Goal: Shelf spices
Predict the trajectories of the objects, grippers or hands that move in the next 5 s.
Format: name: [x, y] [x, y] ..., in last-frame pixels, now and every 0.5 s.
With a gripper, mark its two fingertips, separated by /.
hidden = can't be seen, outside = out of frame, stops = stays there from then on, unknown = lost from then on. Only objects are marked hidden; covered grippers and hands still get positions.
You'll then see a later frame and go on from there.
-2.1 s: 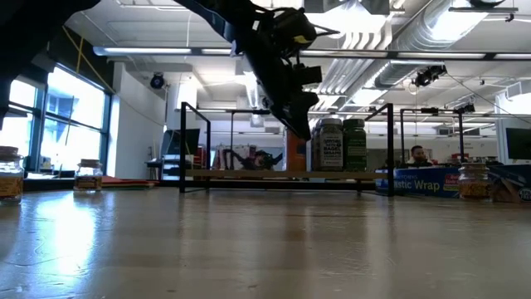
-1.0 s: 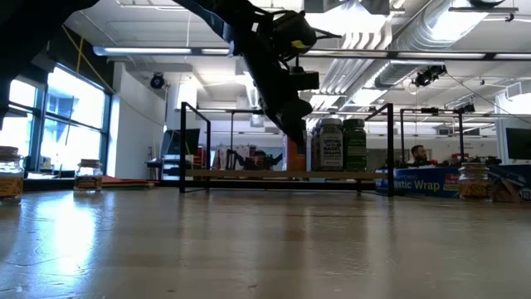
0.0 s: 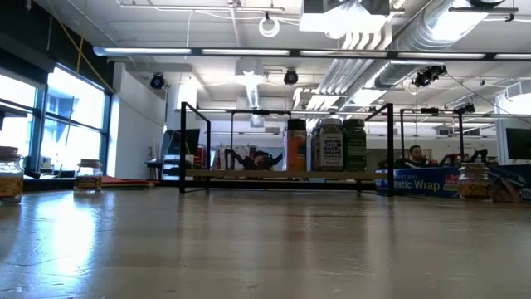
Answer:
salt bottle with pink label: hidden hidden hidden hidden hidden [325, 105] [309, 115] [301, 131] [302, 141] stops
robot's left gripper: outside [112, 75]/[111, 71] [126, 105]/[126, 100] [126, 108]/[125, 103] [130, 104]/[130, 98] [150, 84]/[154, 76] [169, 63]/[176, 52] [189, 63]/[197, 52] stops
robot's right gripper: outside outside/[438, 11] outside outside outside [351, 77]/[352, 87] [300, 92]/[310, 100] [293, 122]/[304, 125] [294, 121]/[309, 125] [293, 121]/[308, 123] [299, 91]/[309, 89]

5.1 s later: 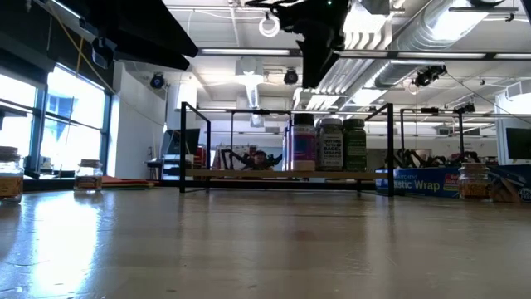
small corked glass jar: hidden hidden hidden hidden hidden hidden hidden hidden [455, 174] [358, 163] [287, 161]
robot's left gripper: [191, 64]/[198, 53] [191, 63]/[198, 53] [191, 64]/[198, 53] [185, 58]/[191, 46] [178, 43]/[183, 31] [184, 50]/[190, 41] [184, 69]/[190, 61] [187, 74]/[193, 66] stops
robot's right gripper: [306, 89]/[313, 88] [310, 127]/[312, 126] [303, 126]/[306, 125] [309, 63]/[310, 63] outside outside outside outside outside [327, 156]/[325, 159] [281, 173]/[283, 173]

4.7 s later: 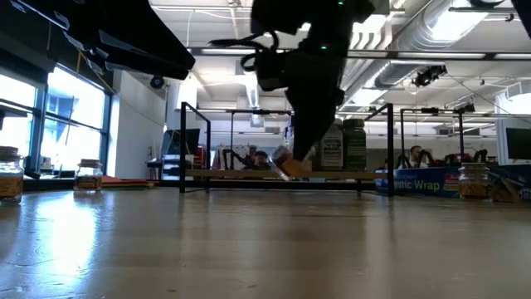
small corked glass jar: [294, 156] [282, 164] [270, 172] [258, 179] [258, 179] [258, 179] [260, 152] [262, 125] [255, 139] [261, 158] [260, 159]
robot's left gripper: [189, 72]/[195, 63] [186, 76]/[190, 66] [189, 81]/[194, 71] [239, 134]/[252, 129] [252, 144]/[267, 143] [257, 169]/[271, 171] [259, 166]/[272, 169] [266, 124]/[274, 123] [254, 131]/[261, 131] [261, 150]/[268, 150] [261, 145]/[272, 147]
robot's right gripper: [301, 157]/[304, 160] [268, 176]/[271, 175] [296, 135]/[290, 133] [444, 155]/[433, 148] [457, 153]/[455, 158] [433, 150]/[436, 155] [433, 149]/[435, 154] [433, 149]/[435, 155] [432, 147]/[434, 153] [415, 149]/[422, 155] [416, 154]/[423, 160]

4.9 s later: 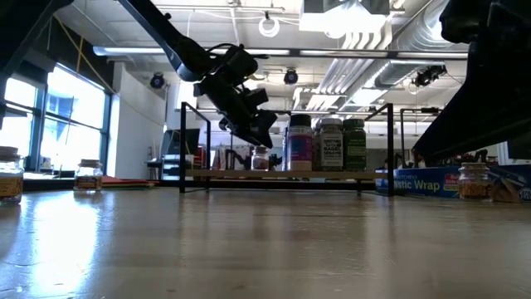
small corked glass jar: [474, 182] [474, 182] [474, 182] [474, 182] [471, 182] [466, 183] [430, 182] [374, 181] [340, 181] [312, 181] [284, 181]
robot's left gripper: [260, 145]/[271, 147] [251, 106]/[261, 110] [227, 64]/[236, 59] [209, 69]/[218, 64] [210, 66]/[219, 60] [210, 65]/[220, 58] [210, 64]/[219, 56] [210, 64]/[219, 55] [235, 87]/[244, 82] [294, 153]/[310, 159] [283, 175]/[299, 183]
robot's right gripper: [416, 154]/[423, 160] [458, 119]/[468, 119] [482, 148]/[500, 142] [457, 164]/[473, 160] [458, 165]/[474, 162] [384, 140]/[396, 156] [480, 135]/[480, 136] [421, 162]/[425, 172] [397, 109]/[393, 127] [451, 82]/[439, 108] [446, 82]/[436, 106]

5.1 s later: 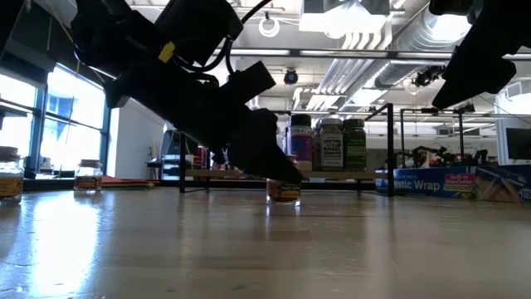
small corked glass jar: [284, 181] [272, 122] [258, 153] [258, 158] stops
small corked glass jar: [5, 176] [5, 176] [5, 176] [5, 176] [5, 176] [5, 176] [5, 176] [5, 176] [5, 176] [5, 176] [19, 176]
robot's left gripper: [284, 175]/[300, 181] [275, 121]/[287, 120] [258, 146]/[268, 143] [258, 147]/[270, 144] [256, 140]/[262, 141] [259, 158]/[259, 158] [260, 154]/[260, 154] [242, 75]/[242, 75] outside outside [25, 170]/[2, 177]
robot's right gripper: [446, 82]/[436, 106] [443, 82]/[433, 106] [431, 82]/[425, 103] [433, 83]/[426, 104] [433, 82]/[426, 104] [432, 82]/[425, 104] [432, 82]/[425, 104] [429, 81]/[424, 103] [417, 82]/[414, 101] stops

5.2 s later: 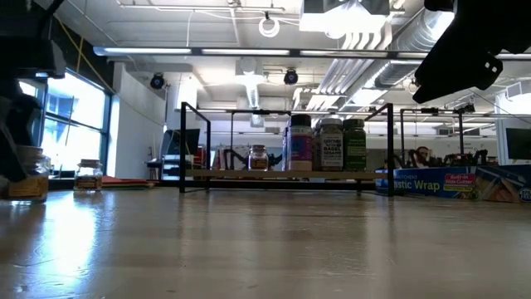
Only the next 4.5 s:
small corked glass jar: [28, 175] [222, 82] [254, 130] [261, 154] [257, 157] stops
small corked glass jar: [88, 176] [88, 176] [88, 176] [88, 176] [88, 176] [88, 176] [88, 176] [88, 176] [94, 177] [151, 120]
robot's left gripper: [35, 173]/[20, 178] [215, 82]/[219, 76] [262, 142]/[269, 143] [259, 148]/[270, 149] [257, 140]/[268, 139] [188, 82]/[196, 82] [79, 132]/[90, 140] [84, 163]/[100, 170] [87, 175]/[96, 178] [127, 129]/[135, 120]
robot's right gripper: [417, 81]/[414, 100] [404, 85]/[405, 103] stops

